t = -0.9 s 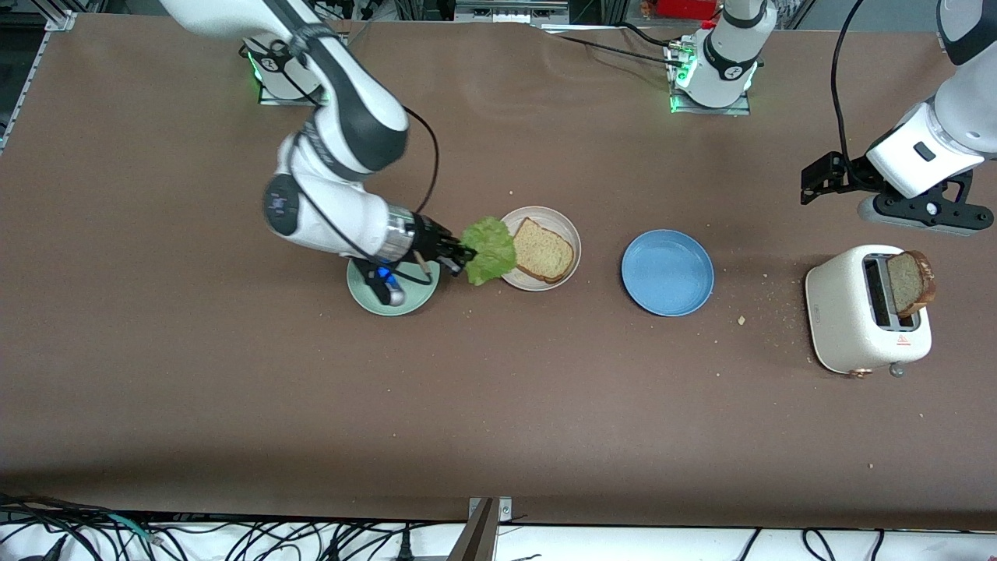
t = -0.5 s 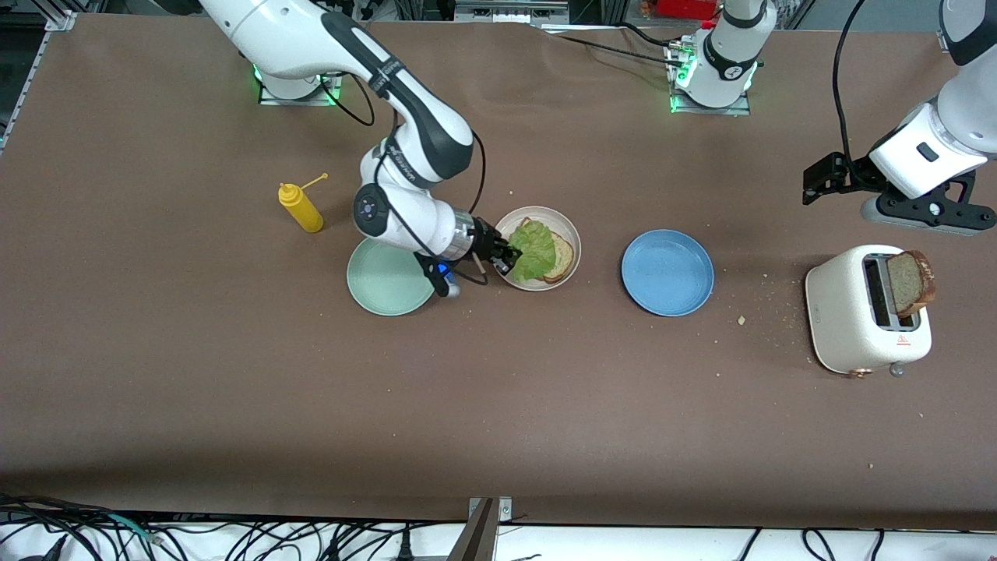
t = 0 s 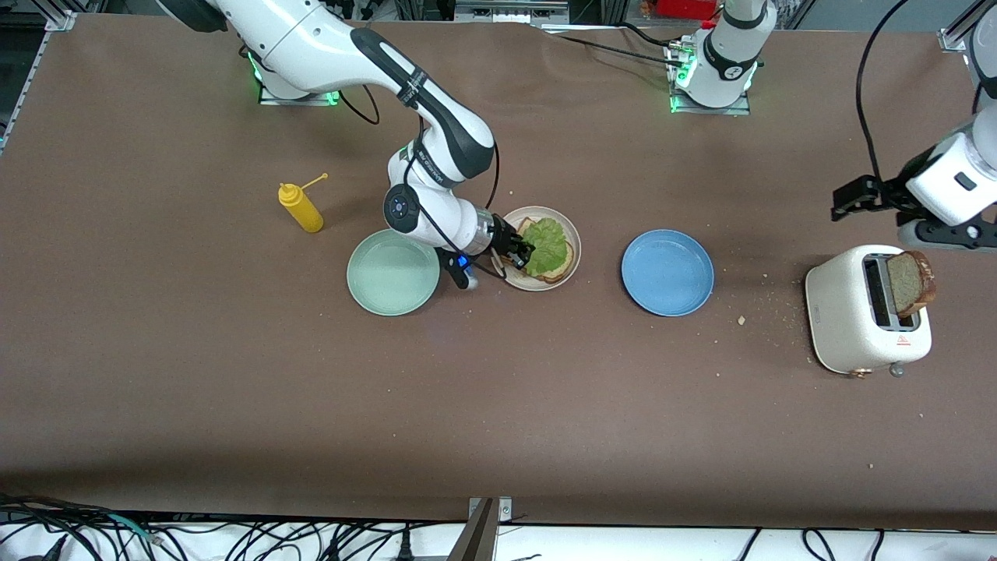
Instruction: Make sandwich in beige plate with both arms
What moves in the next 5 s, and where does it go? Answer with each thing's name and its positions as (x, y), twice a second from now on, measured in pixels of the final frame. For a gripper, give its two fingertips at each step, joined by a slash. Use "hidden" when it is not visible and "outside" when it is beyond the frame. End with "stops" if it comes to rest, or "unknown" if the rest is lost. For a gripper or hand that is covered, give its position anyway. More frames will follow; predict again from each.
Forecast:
toasted bread slice: (910, 284) (910, 284) (910, 284) (910, 284) (878, 278) (844, 273) (810, 267) (663, 238) (569, 233) (537, 243) (537, 244)
robot's left gripper: (838, 215)/(898, 220) (902, 253)/(966, 255) (910, 285)/(968, 289) (899, 280)/(936, 283) (915, 281)/(922, 282) (944, 275)/(949, 276) (855, 259)/(860, 261) (671, 235)/(674, 238) (581, 241)/(584, 243) (547, 245)/(548, 246) (548, 245)/(552, 249)
robot's right gripper: (529, 249)/(530, 250) (525, 256)/(528, 260) (515, 243)/(535, 268) (415, 236)/(448, 264) (246, 248)/(292, 262) (135, 257)/(188, 262) (107, 241)/(163, 247) (118, 249)/(175, 255) (116, 251)/(172, 257) (111, 250)/(166, 258) (80, 243)/(137, 254)

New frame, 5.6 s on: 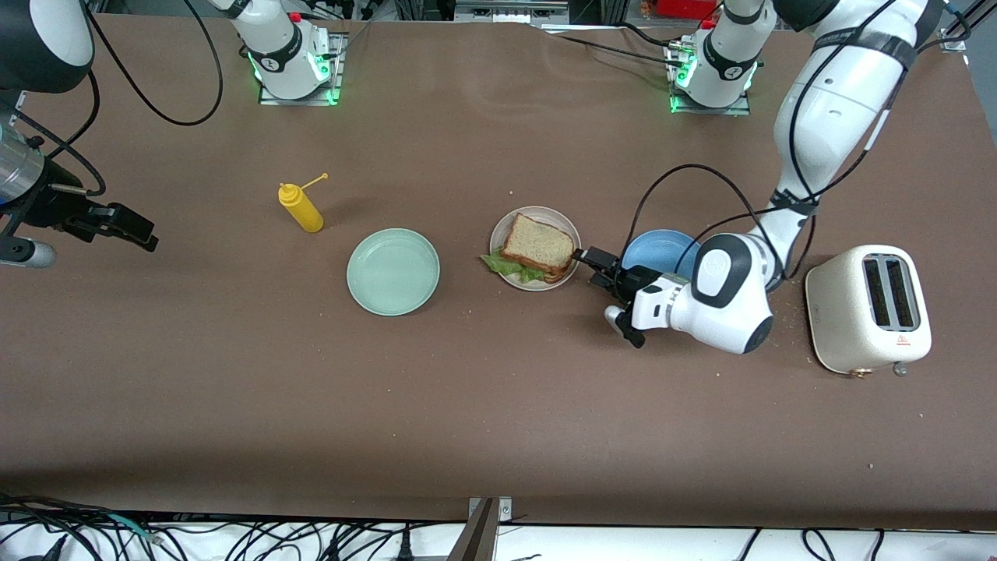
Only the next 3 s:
robot's left gripper: (575, 253)/(592, 275) (628, 267)/(657, 292) (719, 278)/(770, 302) (810, 216)/(875, 229) (793, 179)/(855, 188) (790, 184)/(851, 194) (788, 189)/(849, 198)

